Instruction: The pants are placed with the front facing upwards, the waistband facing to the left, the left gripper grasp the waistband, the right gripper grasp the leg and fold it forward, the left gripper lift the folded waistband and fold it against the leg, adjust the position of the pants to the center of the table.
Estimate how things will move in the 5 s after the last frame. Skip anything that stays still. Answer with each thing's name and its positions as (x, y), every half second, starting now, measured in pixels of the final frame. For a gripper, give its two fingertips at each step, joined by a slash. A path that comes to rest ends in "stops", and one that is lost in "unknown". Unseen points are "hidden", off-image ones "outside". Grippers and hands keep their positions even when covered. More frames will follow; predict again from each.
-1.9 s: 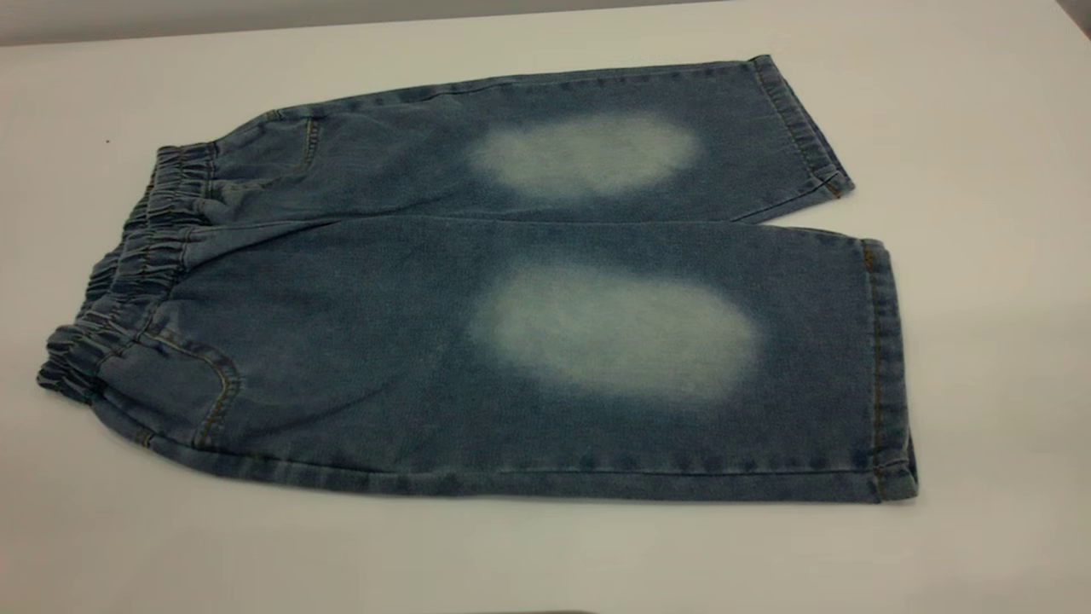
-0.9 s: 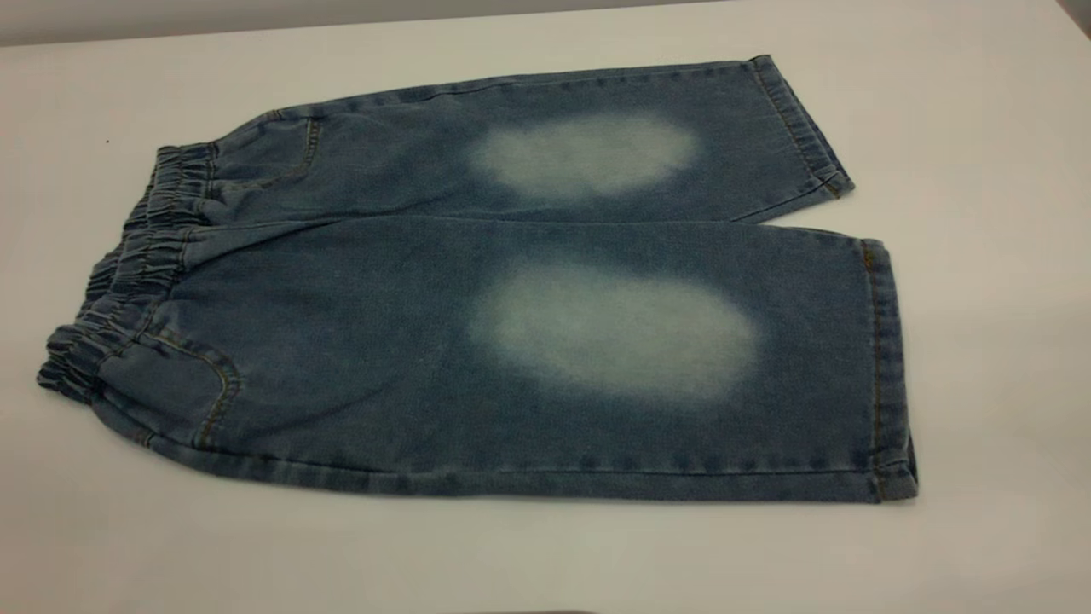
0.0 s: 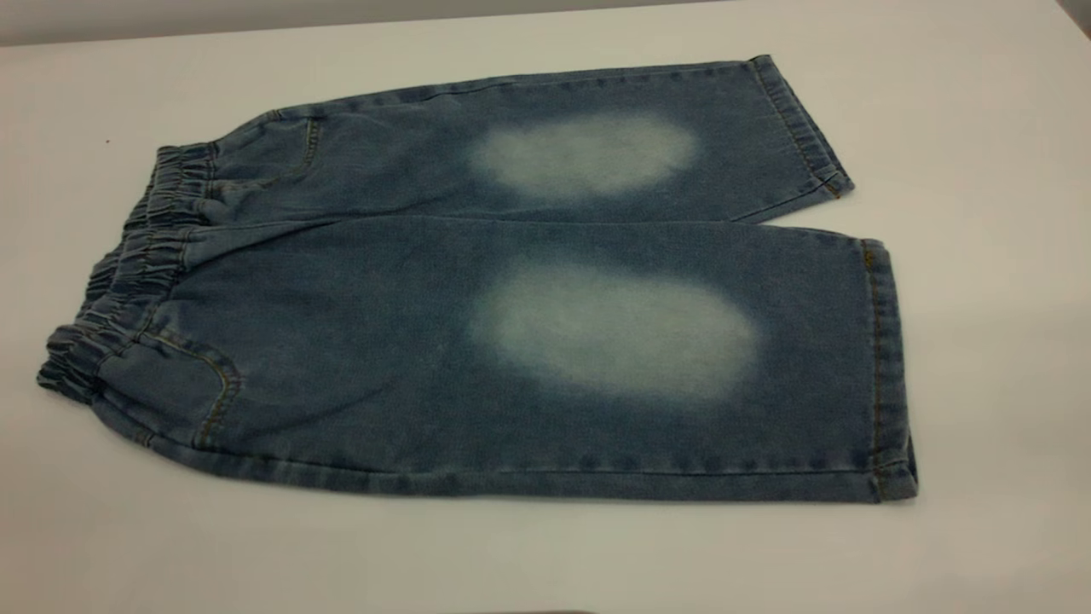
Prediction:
blue denim pants: (498, 290) (498, 290) (498, 290) (498, 290) (495, 288) (492, 286) (488, 284) (488, 283) (488, 281) (484, 278) (482, 273)
robot's left gripper: outside outside outside outside/(27, 317) (14, 380)/(104, 363) (73, 377)/(126, 364) (84, 258)/(98, 254) (76, 211)/(89, 208) stops
robot's right gripper: outside outside outside (958, 202)/(1022, 221) (950, 189)/(1014, 209) (950, 189)/(1014, 208) (924, 282)/(988, 310) (823, 437)/(879, 481) (746, 495)/(801, 541) (726, 451)/(778, 492) (743, 440)/(771, 459)

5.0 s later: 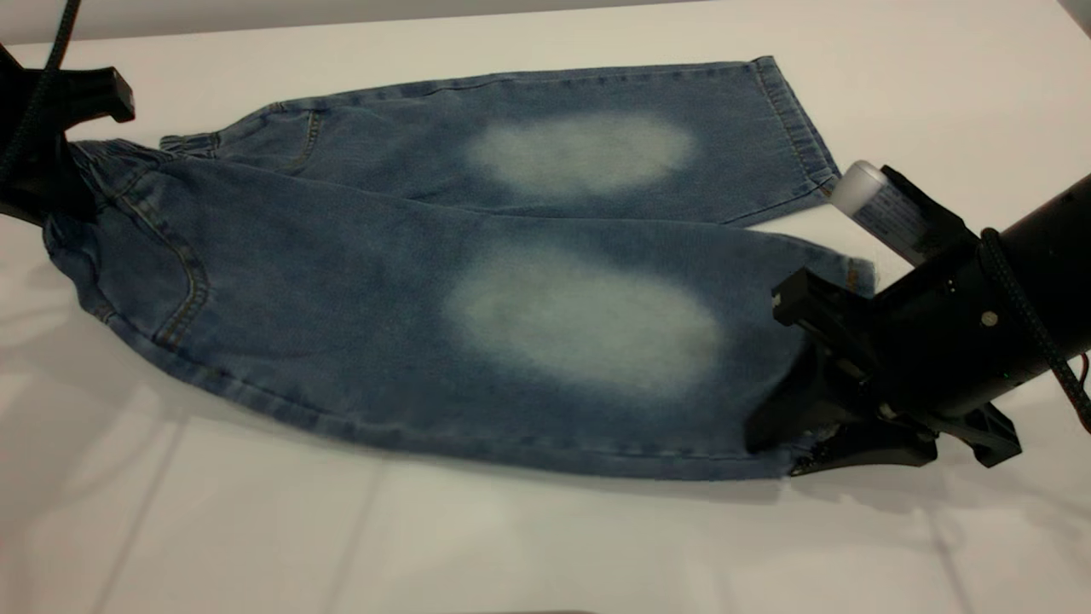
blue denim pants: (482, 273) (461, 271) (411, 215) (432, 174) (447, 146) (447, 143) (447, 140) (436, 146) (435, 147) (433, 140) (431, 134)
robot's left gripper: (73, 216)/(87, 212) (53, 237)/(67, 234) (30, 171)/(44, 167) (42, 96)/(54, 88) (89, 171)/(97, 162) (116, 181)/(121, 170) (113, 162)/(118, 152) (110, 141)/(117, 127) (107, 119)/(117, 86) (99, 104)/(114, 52) (101, 146)/(122, 79)
robot's right gripper: (748, 443)/(770, 458) (692, 376)/(695, 380) (678, 128)/(680, 134) (680, 20)/(682, 25) (691, 57)/(692, 62) (702, 63)/(703, 67) (707, 71)/(709, 77) (708, 70)/(710, 77) (711, 72)/(713, 80) stops

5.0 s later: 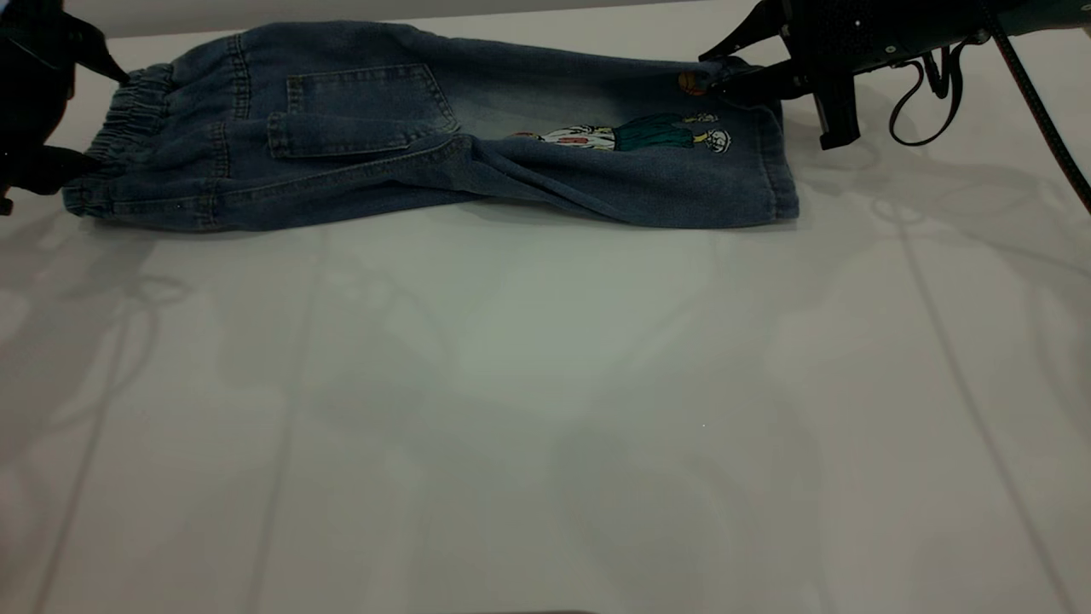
robot's left gripper: (103, 145)/(125, 79) (128, 133)/(171, 80) (21, 120)/(91, 88) outside outside outside outside/(31, 171) (47, 259)/(90, 204) (93, 245)/(120, 194) (126, 241)/(135, 220) (96, 185)/(101, 177)
robot's right gripper: (713, 70)/(717, 84) (691, 37)/(706, 93) outside outside/(674, 7) (586, 56)/(631, 85) (587, 50)/(633, 79) (587, 49)/(634, 78) (587, 48)/(633, 77) (586, 47)/(632, 76) (551, 38)/(598, 71) (419, 50)/(476, 72)

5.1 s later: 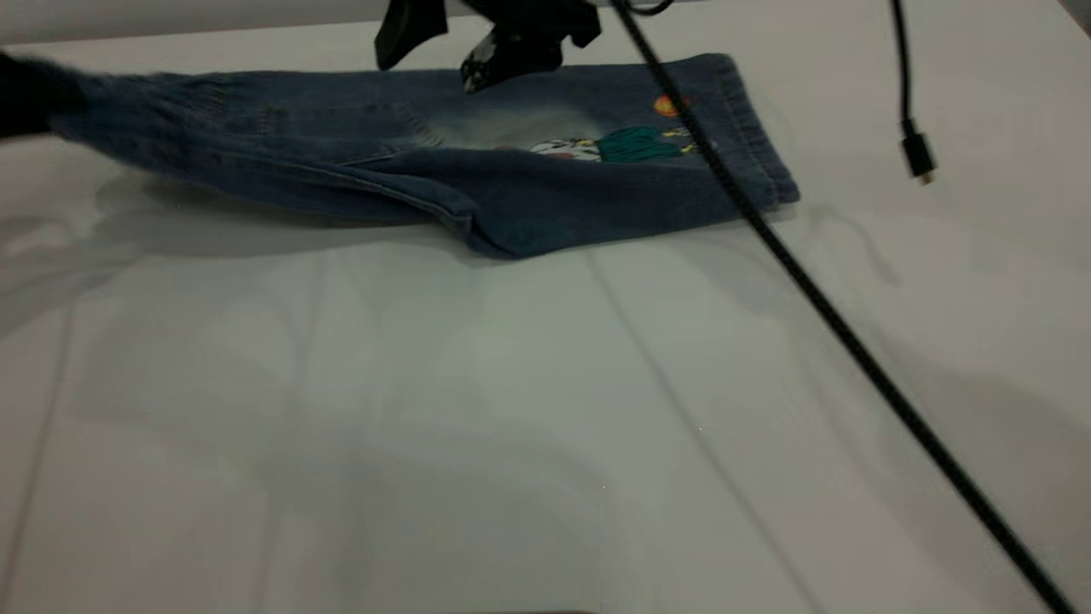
blue denim pants: (440, 150) (378, 178) (355, 205) (404, 208) (440, 225) (454, 233) (460, 235) (460, 235) (463, 237) (466, 240) (488, 228)
robot's left gripper: (72, 141)/(77, 133) outside outside outside (451, 147)/(469, 143) (432, 6)/outside outside outside outside outside outside
robot's right gripper: (404, 59)/(461, 79) (291, 204)/(352, 213) (399, 100)/(454, 106) outside outside outside outside (441, 51)/(498, 34) (462, 221)/(516, 193) (491, 274)/(548, 249) (511, 245)/(575, 243)

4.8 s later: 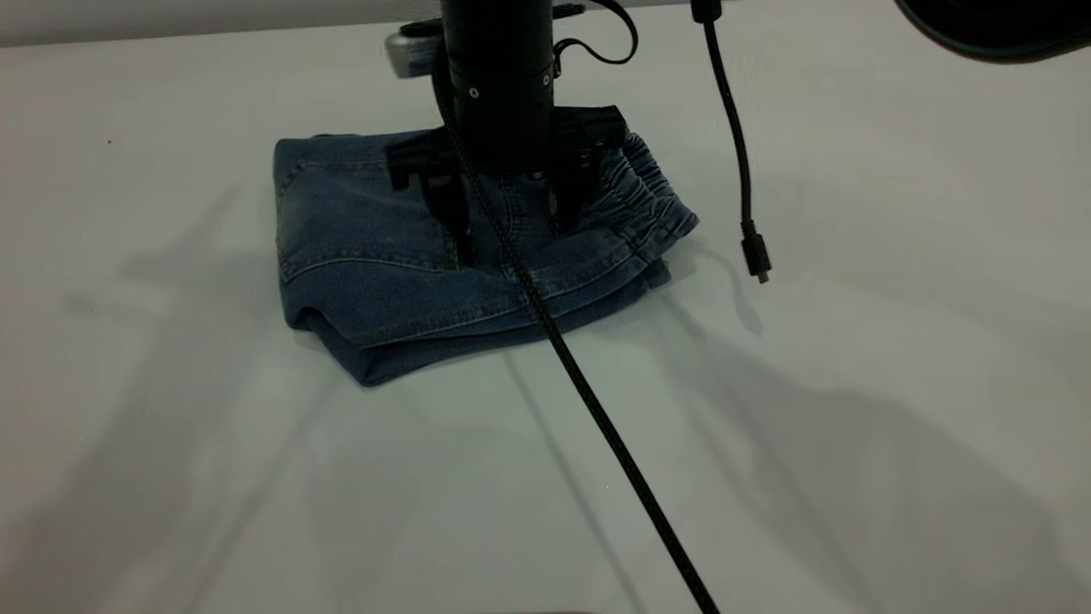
blue denim pants: (469, 241) (516, 209) stops
robot's left gripper: outside outside outside outside outside outside outside outside outside (10, 390)/(41, 417) outside
robot's right gripper: (497, 261)/(560, 247) (541, 224)/(603, 233) outside outside outside stops

